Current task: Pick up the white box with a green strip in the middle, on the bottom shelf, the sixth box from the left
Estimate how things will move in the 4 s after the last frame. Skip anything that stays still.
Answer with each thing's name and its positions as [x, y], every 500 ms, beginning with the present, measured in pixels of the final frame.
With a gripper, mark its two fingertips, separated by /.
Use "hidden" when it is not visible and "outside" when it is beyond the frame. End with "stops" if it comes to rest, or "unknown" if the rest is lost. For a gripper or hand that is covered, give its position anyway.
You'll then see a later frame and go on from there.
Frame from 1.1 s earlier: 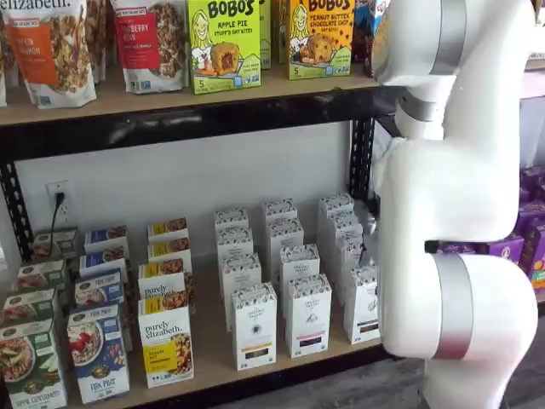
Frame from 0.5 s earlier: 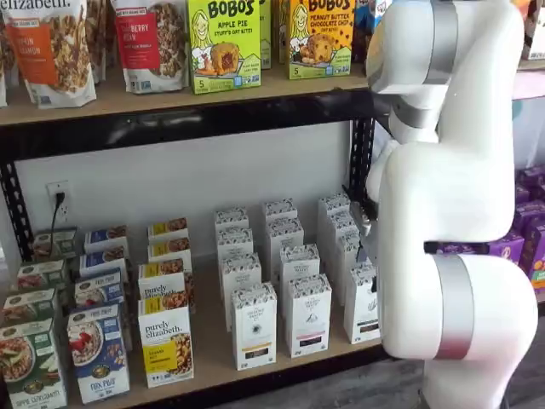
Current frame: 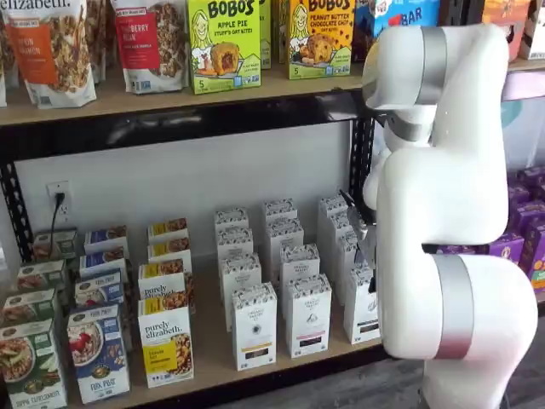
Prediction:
white box with green strip: [365, 304] [365, 304] [365, 304] [365, 304] [365, 304] [365, 305] [366, 308] [369, 319] [372, 326]
robot gripper: [371, 292]/[399, 287] [370, 294]/[398, 289] [369, 298]/[396, 293] [369, 297]/[394, 292] [370, 295]/[391, 291] [370, 295]/[390, 291] [370, 298]/[390, 294] [373, 308]/[392, 304] [376, 314]/[395, 310]

